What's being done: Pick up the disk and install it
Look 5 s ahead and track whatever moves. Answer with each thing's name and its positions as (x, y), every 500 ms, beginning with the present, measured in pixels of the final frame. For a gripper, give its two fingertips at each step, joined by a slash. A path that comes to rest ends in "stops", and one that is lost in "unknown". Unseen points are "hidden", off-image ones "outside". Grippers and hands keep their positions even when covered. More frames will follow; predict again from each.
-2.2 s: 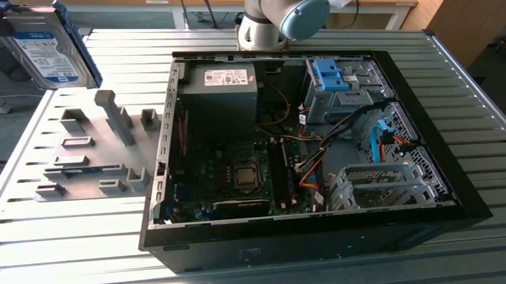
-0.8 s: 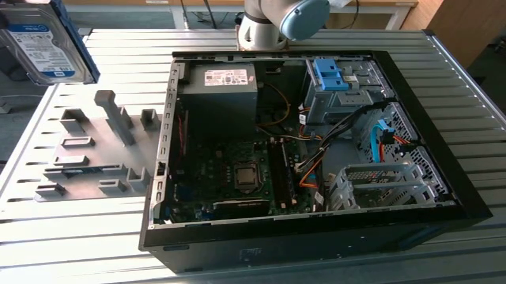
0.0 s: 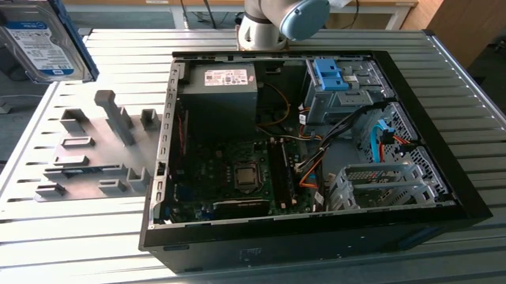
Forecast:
hard disk in blue caddy: (45, 41) (44, 40) (43, 38) (42, 37) (41, 36) (40, 34) (39, 33) (38, 31) (37, 30) stops
gripper: (10, 14)/(1, 24) (9, 13)/(0, 23) (7, 11)/outside (6, 9)/outside (5, 7)/outside (4, 6)/outside (2, 4)/outside (1, 2)/outside outside outside outside

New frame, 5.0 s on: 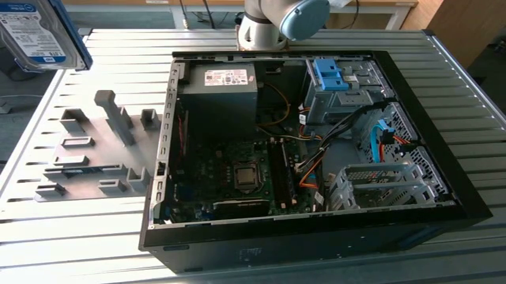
hard disk in blue caddy: (36, 27) (35, 25) (33, 24) (32, 22) (32, 21) (31, 19) (30, 17) (28, 16) (27, 14) stops

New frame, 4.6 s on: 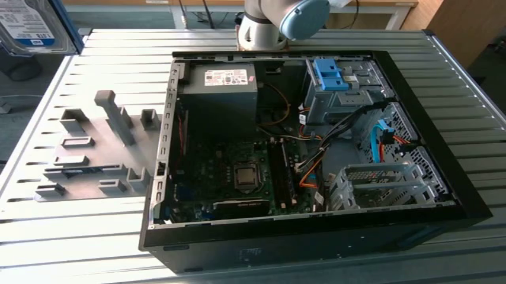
hard disk in blue caddy: (26, 12) (25, 10) (24, 9) (23, 7) (21, 6) (20, 4) (19, 3) (17, 2) (15, 1) stops

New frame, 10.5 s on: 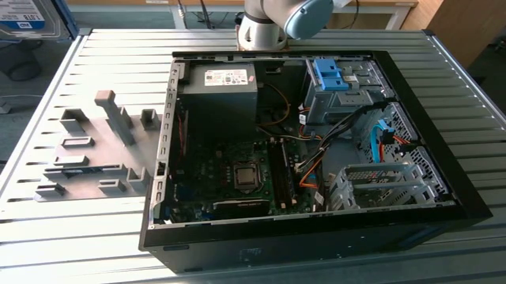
hard disk in blue caddy: (22, 3) (24, 3) (26, 3) (29, 3) (31, 3) (33, 3) (36, 3) (38, 3) (41, 3) (44, 3) (46, 3)

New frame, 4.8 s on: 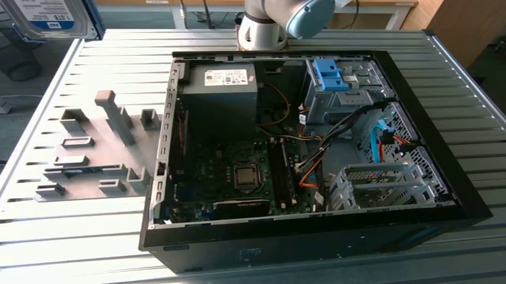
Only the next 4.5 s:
hard disk in blue caddy: (45, 3) (47, 3) (50, 3) (52, 3) (54, 3) (56, 3) (58, 3) (61, 3) (64, 3) (67, 3)

